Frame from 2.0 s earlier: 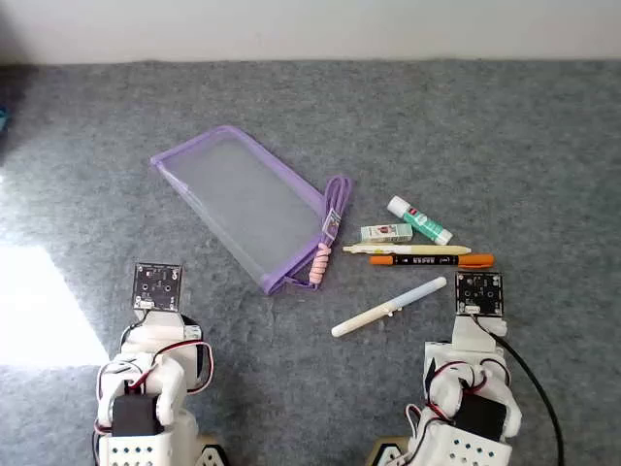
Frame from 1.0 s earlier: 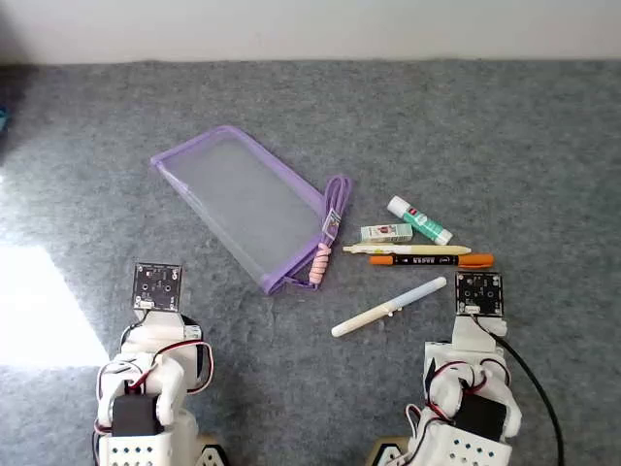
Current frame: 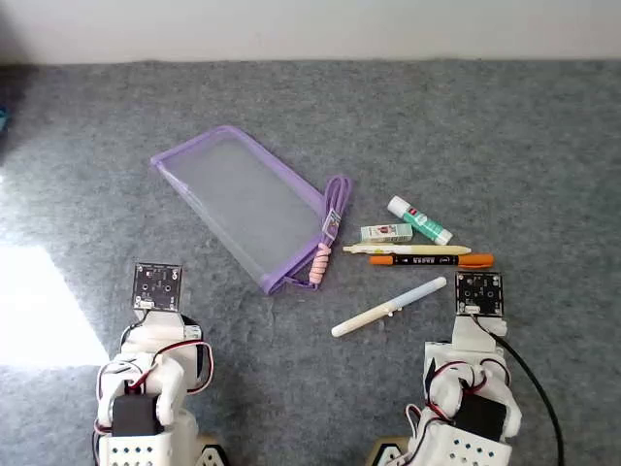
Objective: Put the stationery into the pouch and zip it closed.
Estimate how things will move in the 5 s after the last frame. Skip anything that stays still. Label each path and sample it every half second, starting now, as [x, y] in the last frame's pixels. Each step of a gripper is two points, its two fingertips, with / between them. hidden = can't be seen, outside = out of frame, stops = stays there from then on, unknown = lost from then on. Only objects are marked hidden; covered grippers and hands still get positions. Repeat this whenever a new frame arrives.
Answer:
purple mesh zipper pouch: [246, 206] [246, 206] [246, 206] [246, 206] [246, 206] [264, 210] [285, 216] [307, 221] [327, 243] stops
pastel blue and cream pen: [389, 307] [389, 307] [389, 307] [389, 307] [389, 307] [389, 307] [389, 307] [389, 307] [414, 348] stops
orange and black marker: [432, 260] [432, 260] [432, 260] [432, 260] [432, 260] [434, 264] [436, 268] [439, 273] [445, 280] hidden [445, 280]
pale yellow pen: [408, 249] [408, 249] [408, 249] [408, 249] [408, 249] [413, 253] [420, 256] [427, 260] [438, 272] hidden [438, 272]
right gripper: [448, 342]/[457, 343] [449, 332]/[458, 333] [444, 284]/[456, 284] [403, 240]/[420, 235] [347, 217]/[368, 208] [346, 230]/[366, 221] [360, 251]/[378, 242] [375, 272]/[390, 263] [394, 308]/[409, 299] [399, 329]/[410, 314] [387, 352]/[392, 325]

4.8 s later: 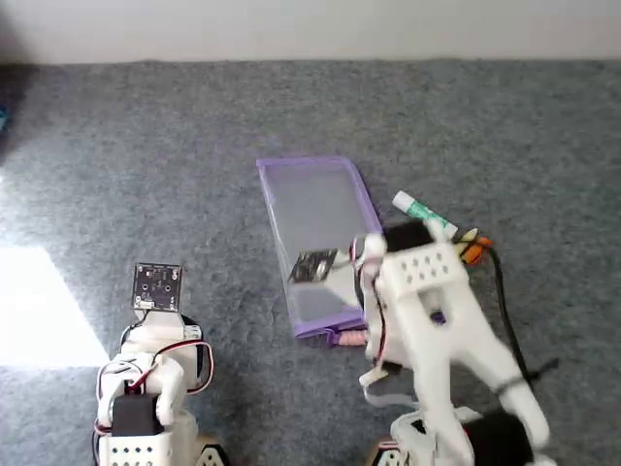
purple mesh zipper pouch: [326, 244] [326, 244] [327, 243] [320, 219] [320, 220] [320, 221] [321, 221] [323, 220] [329, 211] [332, 205] [332, 204]
left gripper: [175, 318]/[182, 317] [175, 318]/[182, 317] [175, 318]/[182, 317] [175, 318]/[182, 317] [175, 318]/[182, 317] [175, 318]/[182, 317] [175, 318]/[182, 317] [175, 318]/[182, 317] [175, 318]/[182, 317] [173, 311]/[185, 309] [166, 275]/[197, 274]
right gripper: [396, 354]/[403, 330] [374, 348]/[376, 318] [363, 328]/[371, 301] [357, 313]/[368, 285] [357, 322]/[363, 302] [356, 332]/[359, 319] [356, 326]/[360, 314] [355, 317]/[360, 305] [352, 297]/[357, 285] [347, 286]/[353, 273] [345, 278]/[351, 265]

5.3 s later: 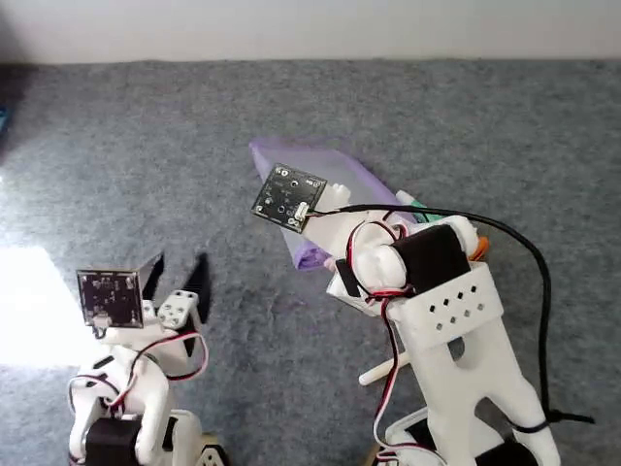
purple mesh zipper pouch: [332, 204] [329, 209] [327, 214] [323, 216] [320, 214] [316, 213] [317, 217] [327, 230] [332, 241] [321, 246] [309, 251]
left gripper: [162, 253]/[204, 253] [194, 257]/[238, 262] [225, 262]/[273, 270] [247, 263]/[292, 274] [253, 261]/[286, 271] [258, 259]/[281, 269] [261, 259]/[275, 267] [259, 261]/[269, 266] [255, 263]/[262, 267] [245, 269]/[252, 272] [235, 275]/[242, 278]
right gripper: [343, 273]/[349, 260] [337, 278]/[343, 265] [330, 283]/[336, 270] [325, 286]/[330, 274] [321, 289]/[327, 276] [317, 292]/[323, 278] [317, 296]/[322, 282] [320, 302]/[325, 288] [330, 305]/[336, 292] [366, 295]/[374, 283] [403, 285]/[412, 274]

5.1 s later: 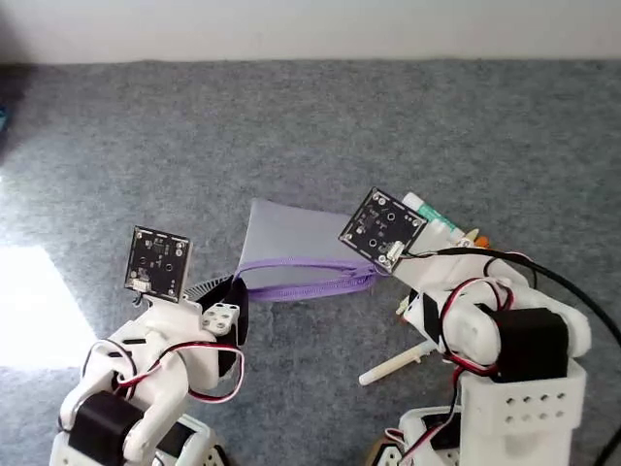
purple mesh zipper pouch: [307, 252] [308, 264] [309, 275] [304, 282] [276, 272] [254, 264] stops
pastel blue and cream pen: [417, 351] [417, 351] [417, 351] [417, 351] [417, 351] [417, 351] [417, 351] [417, 351] [418, 356] [422, 372] [425, 373]
left gripper: [233, 276]/[240, 279] [234, 278]/[241, 284] [236, 281]/[242, 290] [231, 282]/[237, 292] [202, 275]/[210, 284] [180, 270]/[188, 277] stops
right gripper: [410, 283]/[419, 273] [419, 282]/[435, 266] [427, 280]/[451, 260] [435, 281]/[465, 260] [439, 294]/[468, 286] [442, 306]/[470, 309] [442, 313]/[469, 317] [442, 319]/[468, 326] [443, 323]/[469, 332] [441, 322]/[464, 331] [438, 328]/[456, 334]

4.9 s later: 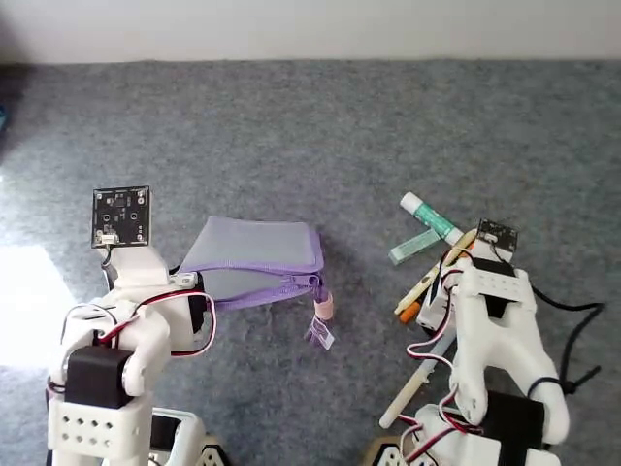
purple mesh zipper pouch: [254, 261] [254, 261] [255, 254] [257, 247] [260, 243] stops
pastel blue and cream pen: [422, 372] [437, 359] [440, 312] [389, 246] [308, 179] [265, 181] [257, 205] [257, 221] [233, 244] stops
left gripper: [180, 266]/[188, 273] [180, 266]/[188, 273] [181, 257]/[189, 262] [184, 249]/[192, 252] [187, 245]/[195, 248] stops
right gripper: [437, 328]/[459, 336] [444, 309]/[459, 313] [441, 262]/[463, 263] [386, 206]/[415, 199] [303, 148]/[335, 134] [254, 148]/[287, 134] [243, 173]/[271, 160] [279, 192]/[309, 179] [372, 200]/[410, 200] [447, 233]/[473, 243] [454, 237]/[477, 249]

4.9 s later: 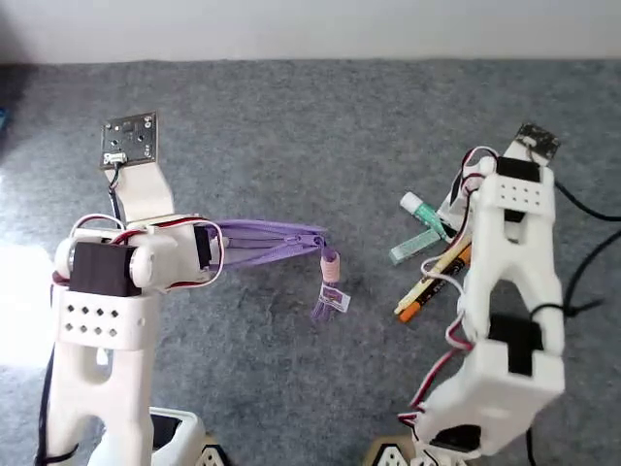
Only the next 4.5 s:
orange and black marker: [443, 279] [443, 279] [450, 282] [459, 293] [466, 297] [471, 302] [469, 307] [464, 311] [460, 294] [396, 259]
pale yellow pen: [436, 271] [436, 269] [447, 270] [459, 282] [460, 284] [459, 285] [456, 285] [453, 287] [452, 287] hidden
right gripper: [454, 238]/[476, 249] [453, 236]/[477, 249] [469, 241]/[491, 253] [487, 255]/[509, 268] [497, 261]/[516, 276] [498, 265]/[515, 279] [488, 265]/[506, 275] [484, 266]/[501, 276] [473, 240]/[492, 249] [399, 203]/[423, 204]

